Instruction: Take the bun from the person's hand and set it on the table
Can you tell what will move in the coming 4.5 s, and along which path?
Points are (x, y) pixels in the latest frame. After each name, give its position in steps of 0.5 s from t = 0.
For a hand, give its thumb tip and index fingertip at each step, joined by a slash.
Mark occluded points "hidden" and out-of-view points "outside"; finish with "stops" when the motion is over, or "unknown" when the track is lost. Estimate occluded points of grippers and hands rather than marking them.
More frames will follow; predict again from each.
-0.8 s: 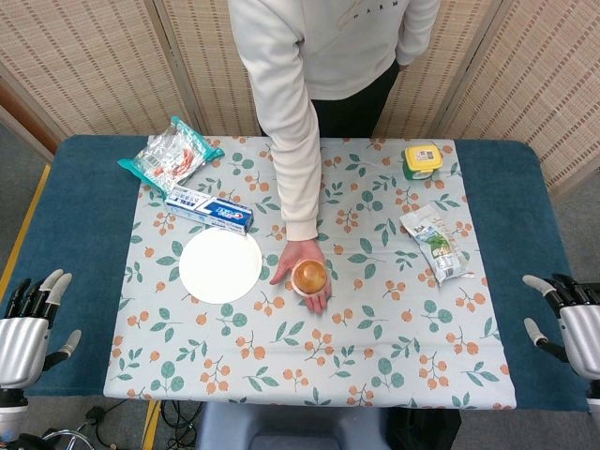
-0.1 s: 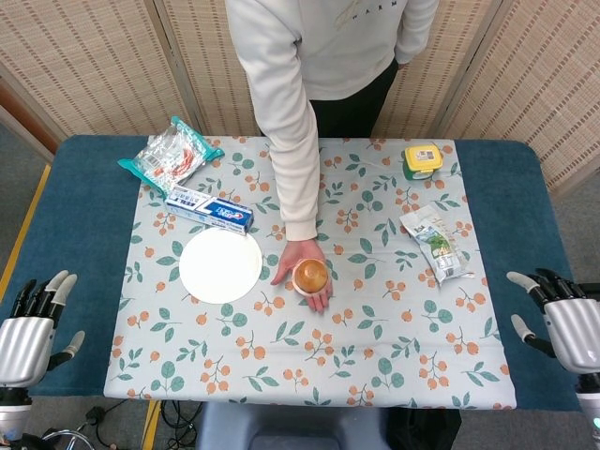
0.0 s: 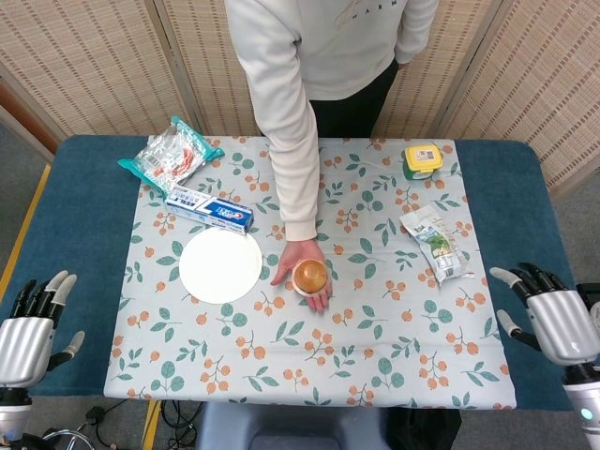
round golden bun: (310, 276) (313, 277) (314, 278) (313, 278) (313, 279) (323, 267) (355, 254) (375, 247) (370, 248) (370, 248)
left robot hand: (82, 333)/(75, 276) (76, 338)/(68, 281) (67, 343)/(55, 286) (61, 347)/(48, 290) (58, 349)/(44, 292) (57, 348)/(43, 292) (58, 348)/(45, 291) (58, 348)/(44, 291) (58, 346)/(45, 290) (62, 343)/(49, 287)
right robot hand: (499, 311)/(491, 271) (403, 306)/(373, 260) (339, 298)/(305, 254) (319, 297)/(286, 259) (312, 296)/(292, 267) (321, 283)/(309, 256) (350, 269)/(341, 243) (369, 261)/(361, 235) (386, 257)/(374, 223) (412, 251)/(397, 208)

